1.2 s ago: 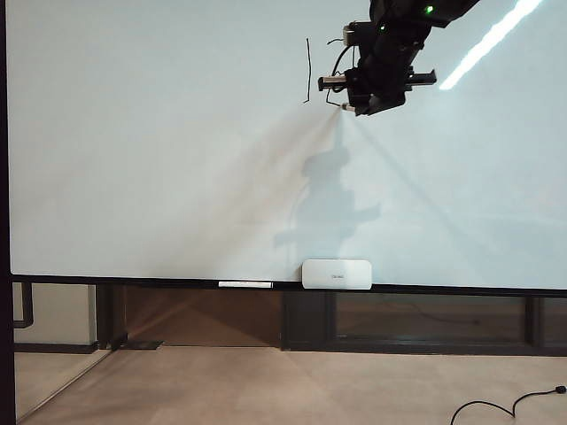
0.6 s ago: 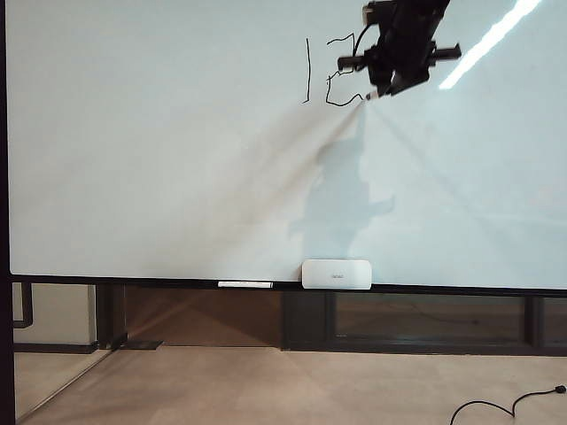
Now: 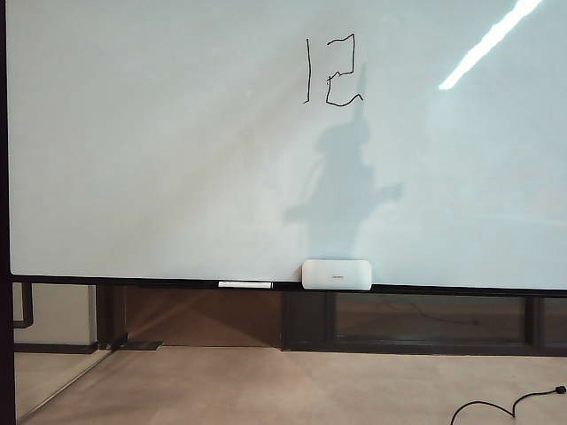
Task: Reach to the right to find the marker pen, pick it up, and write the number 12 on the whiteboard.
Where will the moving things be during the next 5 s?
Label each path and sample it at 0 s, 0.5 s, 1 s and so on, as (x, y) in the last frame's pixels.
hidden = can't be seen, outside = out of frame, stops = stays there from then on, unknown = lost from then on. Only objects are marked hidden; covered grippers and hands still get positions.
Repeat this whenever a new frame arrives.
black and white marker pen: hidden hidden hidden hidden (555, 92) (548, 170) (546, 179) (547, 169) (549, 161) (558, 159) hidden

